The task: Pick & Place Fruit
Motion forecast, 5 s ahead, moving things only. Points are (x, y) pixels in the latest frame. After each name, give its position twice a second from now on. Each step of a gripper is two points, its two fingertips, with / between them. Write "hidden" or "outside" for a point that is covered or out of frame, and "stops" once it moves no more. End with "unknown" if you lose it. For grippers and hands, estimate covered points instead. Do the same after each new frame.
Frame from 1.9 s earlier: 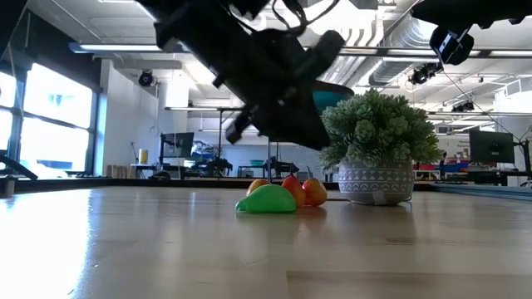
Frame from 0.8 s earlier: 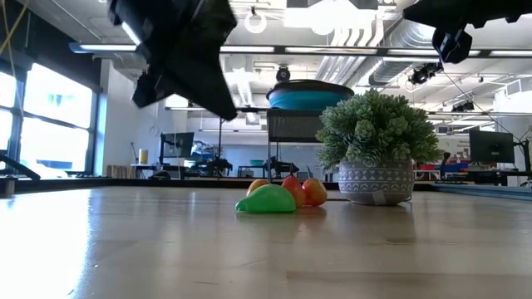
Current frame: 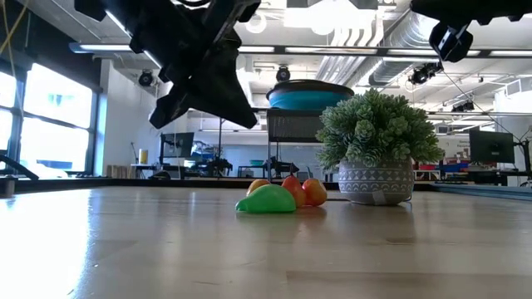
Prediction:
robot's left gripper: (253, 124)/(253, 124) (243, 137)/(257, 123) (227, 151)/(264, 118) (229, 150)/(268, 114) (225, 145)/(259, 108) (238, 170)/(276, 138) (241, 209)/(282, 192) (251, 220)/(292, 221) (256, 228)/(294, 245) (243, 241)/(274, 266) (239, 245)/(270, 271)

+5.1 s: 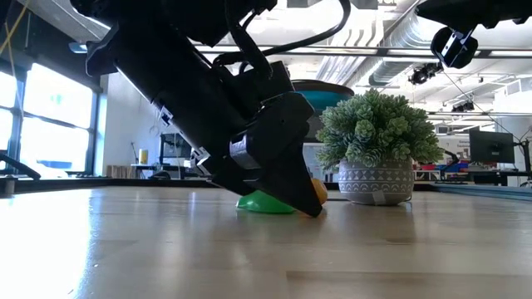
green toy pear half: (266, 199) (266, 199) (266, 199) (266, 199) (267, 198) (267, 197) (269, 196) (271, 196) (317, 138) (381, 45) (370, 12)
robot's left gripper: (239, 245)/(270, 270) (239, 248)/(263, 275) (225, 257)/(245, 286) (225, 257)/(246, 286) (227, 257)/(250, 282) (227, 258)/(247, 273) (245, 244)/(271, 250) (259, 218)/(294, 214) (292, 183)/(340, 159) (366, 79)/(414, 37) (366, 27)/outside
robot's right gripper: (418, 9)/(418, 9) (418, 9)/(418, 9) (417, 9)/(417, 9) (416, 4)/(416, 4) (417, 5)/(417, 6) (420, 3)/(419, 3) outside outside outside outside outside

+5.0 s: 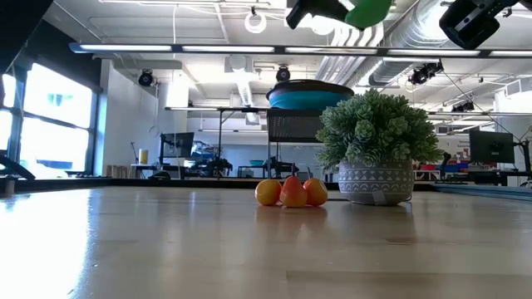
green toy pear half: (369, 10) (324, 61) (304, 74) (308, 71) hidden hidden hidden hidden hidden hidden hidden
robot's left gripper: (363, 29)/(391, 2) (320, 68)/(339, 57) (299, 80)/(316, 72) (303, 78)/(320, 69) (302, 82)/(324, 70) (304, 82)/(326, 70) (322, 52)/(341, 40) (325, 27)/(342, 13) outside outside (355, 5)/outside
robot's right gripper: outside outside outside outside outside outside outside outside outside (428, 0)/(428, 0) (415, 11)/(415, 11)

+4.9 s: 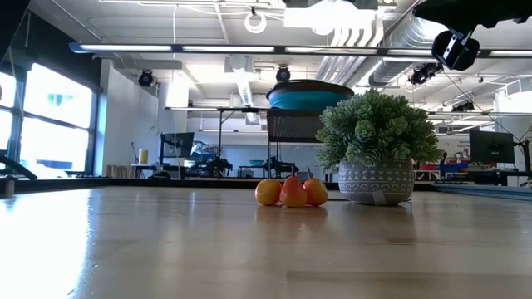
robot's left gripper: outside (322, 14)/outside (282, 20)/outside (260, 61)/(265, 46) (253, 111)/(259, 97) (258, 152)/(262, 143) (275, 149)/(277, 146) (284, 162)/(285, 161) (294, 177)/(298, 176) (294, 179)/(298, 178) (300, 173)/(307, 170)
robot's right gripper: (415, 11)/(415, 11) (408, 20)/(408, 20) (396, 35)/(396, 35) (396, 35)/(396, 35) (401, 30)/(401, 30) (401, 30)/(401, 30) (401, 30)/(401, 30) (402, 32)/(402, 32) stops

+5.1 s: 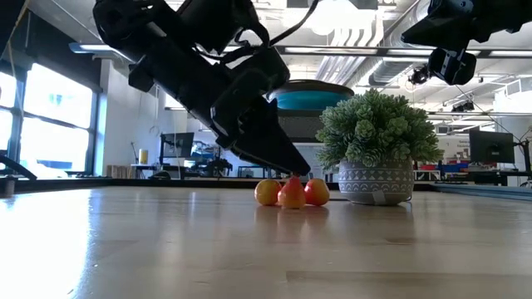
small yellow-red pear: (268, 192) (258, 191) (260, 191) (255, 191) (249, 191) stops
robot's left gripper: (299, 174)/(305, 172) (283, 189)/(288, 190) (288, 188)/(293, 189) (298, 179)/(305, 178) (284, 192)/(294, 187) (286, 191)/(296, 185) (277, 197)/(289, 192) (275, 196)/(288, 193) (292, 208)/(305, 203) (290, 210)/(303, 206) (290, 211)/(299, 209)

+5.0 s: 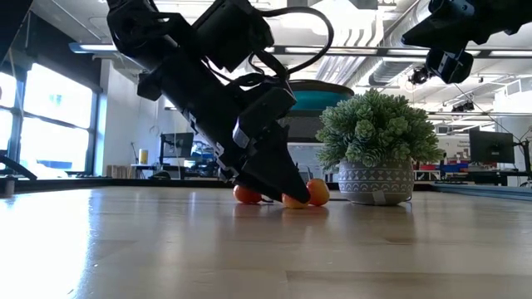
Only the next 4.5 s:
small red-orange pear: (295, 193) (295, 193) (288, 159) (319, 76) (330, 33) (313, 41) (299, 57) (288, 69) (288, 70) hidden
robot's left gripper: (290, 211)/(299, 209) (290, 210)/(300, 206) (288, 172)/(298, 161) (327, 82)/(338, 62) (326, 45)/(338, 30) (307, 53)/(317, 45) (287, 71)/(297, 65) (284, 75)/(294, 70) (284, 75)/(294, 70) (285, 83)/(300, 76)

